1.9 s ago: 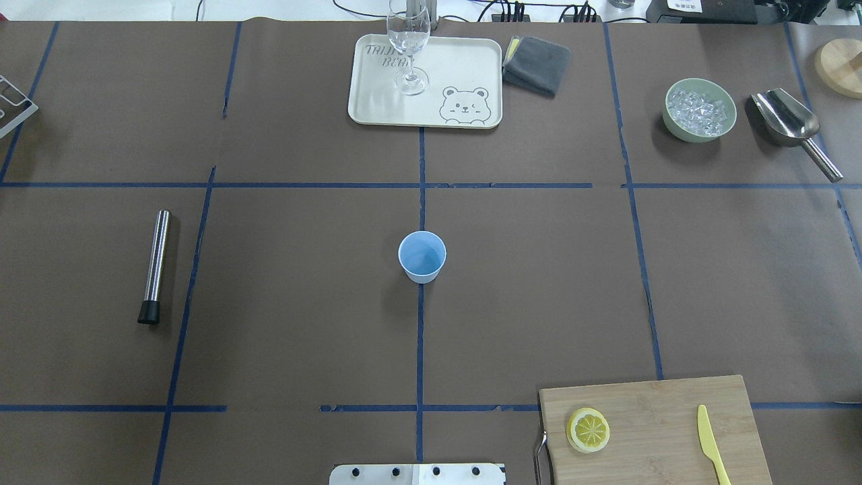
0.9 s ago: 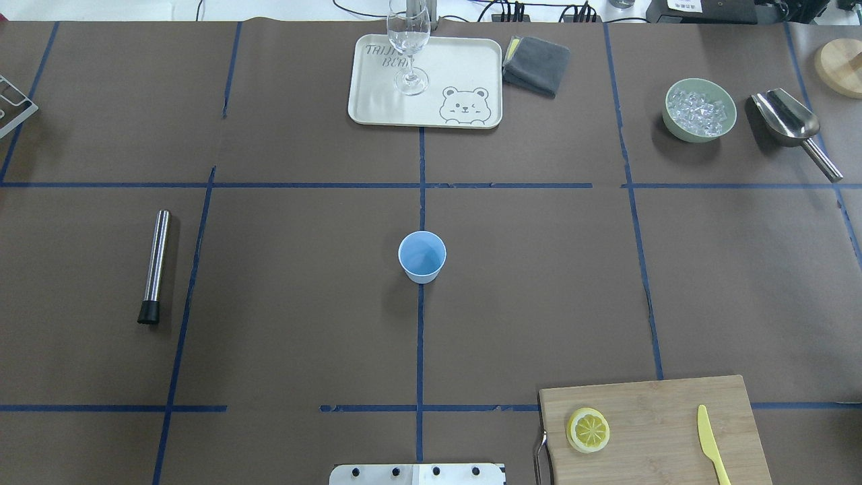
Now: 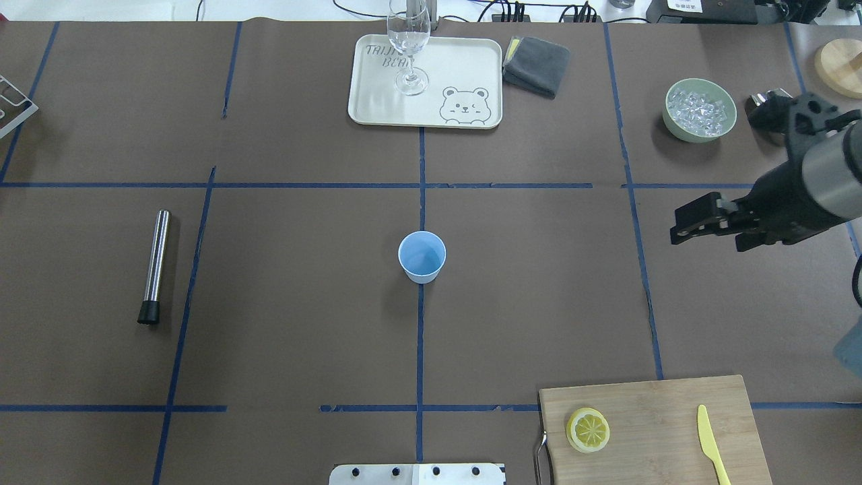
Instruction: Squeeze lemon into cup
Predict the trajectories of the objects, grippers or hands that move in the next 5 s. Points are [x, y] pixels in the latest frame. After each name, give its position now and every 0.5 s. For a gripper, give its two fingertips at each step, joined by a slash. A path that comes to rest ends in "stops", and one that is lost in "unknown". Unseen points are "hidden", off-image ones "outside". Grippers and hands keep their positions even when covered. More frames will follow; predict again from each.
lemon slice: [590, 430] [590, 430] [590, 430] [590, 430] [590, 430] [590, 430] [590, 429] [589, 429] [589, 422] [591, 412] [592, 405]
robot's right gripper: [672, 240]/[733, 246] [597, 312]/[657, 319] [573, 368]/[632, 375] [563, 403]/[620, 406] [562, 414]/[616, 416] [560, 424]/[615, 426] [559, 427]/[614, 428] [561, 426]/[613, 427] [569, 420]/[606, 421] [574, 407]/[608, 409] [576, 404]/[607, 406]

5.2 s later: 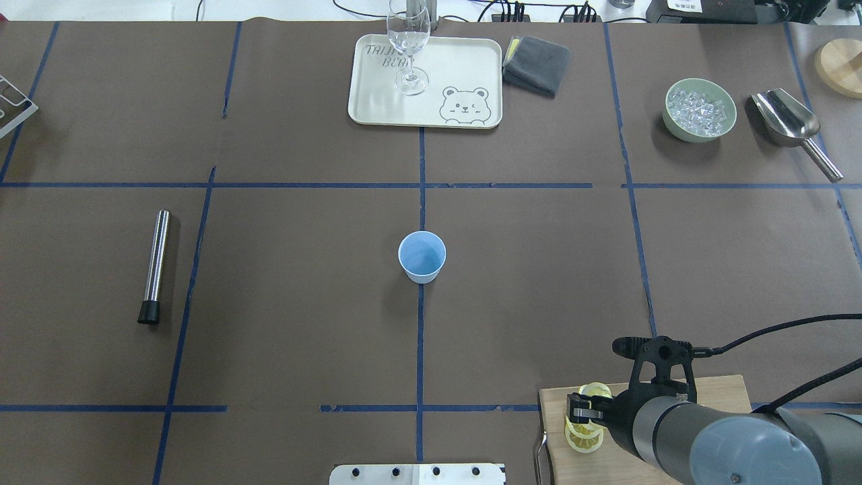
lemon slice: [593, 403] [571, 365] [478, 300] [426, 261] [419, 252] [421, 248] [422, 253] stops
robot's left gripper: outside outside outside outside outside outside outside outside outside outside outside/[52, 155]
robot's right gripper: [577, 399]/[608, 401] [557, 358]/[589, 365] [466, 288]/[499, 298] [408, 250]/[440, 259] [400, 235]/[430, 243] [406, 228]/[436, 235] [402, 226]/[445, 237] [414, 221]/[468, 232] [536, 204]/[595, 201] [679, 172]/[738, 159] [810, 154]/outside

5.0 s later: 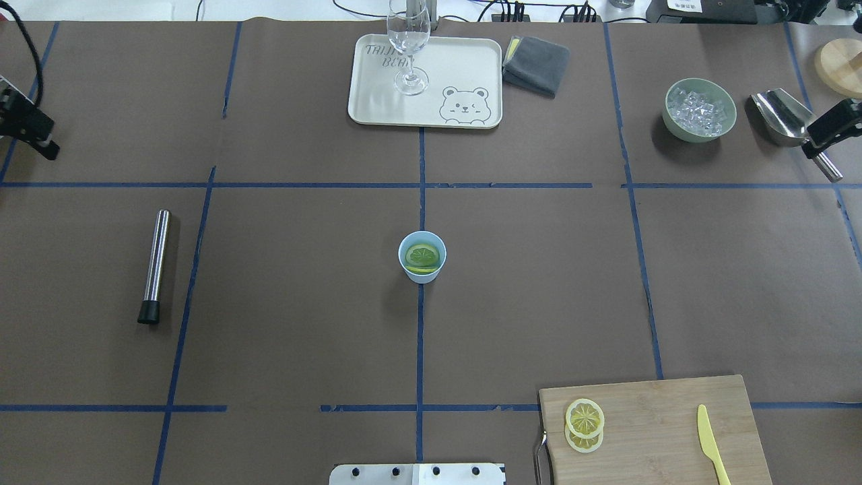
steel muddler with black tip: [155, 267] [155, 267] [155, 267] [155, 267] [155, 267] [157, 265] [170, 239] [218, 194] [266, 149] [313, 139] [350, 118]
robot's left gripper: outside/[63, 159] [87, 202]/[146, 201] [111, 227]/[165, 226] [127, 246]/[177, 248] [133, 255]/[180, 257] [153, 259]/[170, 259] [156, 230]/[172, 230] [191, 145]/[209, 148] [258, 136]/[276, 140] [307, 131]/[326, 137] [344, 108]/[364, 113]
robot's right gripper: [815, 154]/outside [831, 155]/outside [844, 151]/outside [857, 140]/outside [859, 138]/outside [860, 137]/outside outside outside outside outside outside

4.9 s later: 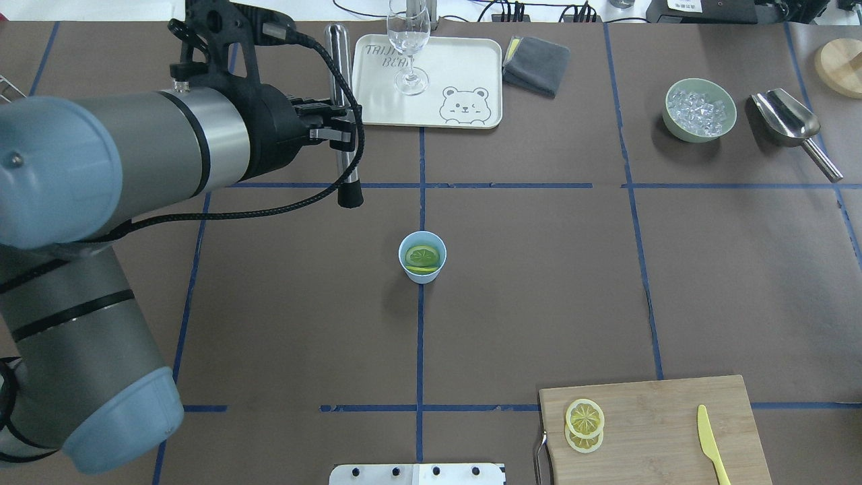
steel muddler with black tip: [345, 119] [367, 121] [377, 162] [393, 205] [407, 214] [414, 220] [416, 226] [418, 229] [423, 226] [433, 198] [406, 169]
robot's left gripper: [338, 109]/[358, 114] [358, 112]/[380, 116] [370, 163]/[391, 166] [379, 189]/[399, 192] [402, 201]/[422, 206] [405, 208]/[423, 212] [407, 215]/[425, 219] [409, 220]/[426, 224] [413, 220]/[429, 224] [429, 183]/[447, 190] [411, 149]/[429, 159]

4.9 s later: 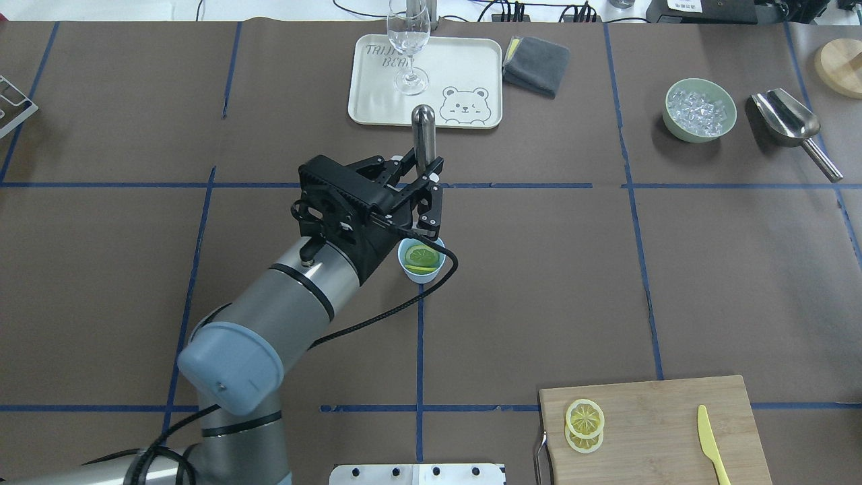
steel muddler with black tip: [426, 167] [326, 175] [226, 183] [151, 194] [112, 212] [108, 226] [119, 238] [114, 246] [107, 253] [101, 260] [101, 260]
robot's left gripper: [419, 152]/[437, 162] [360, 152]/[374, 163] [236, 161]/[248, 165] [138, 198]/[151, 198] [95, 208]/[112, 209] [106, 211]/[122, 214] [114, 228]/[130, 231] [100, 239]/[117, 242] [89, 247]/[110, 251] [76, 233]/[131, 243] [43, 153]/[104, 161]

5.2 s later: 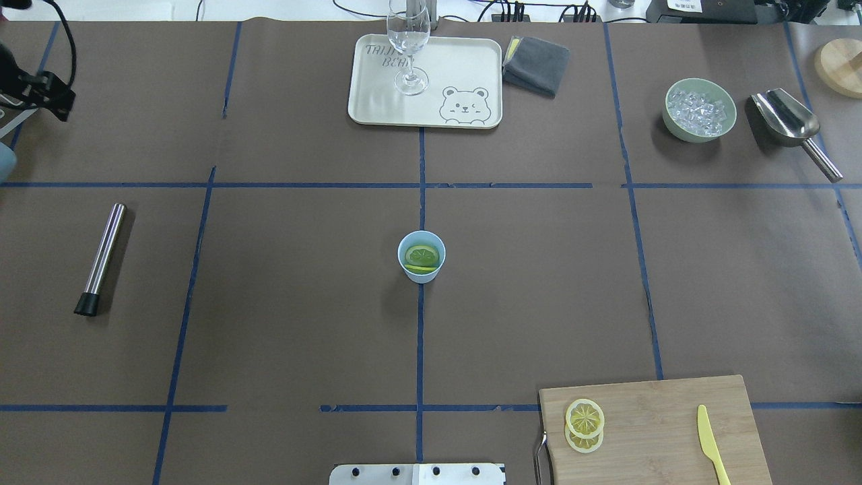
robot's left gripper: outside/[64, 119] outside outside outside outside outside stops

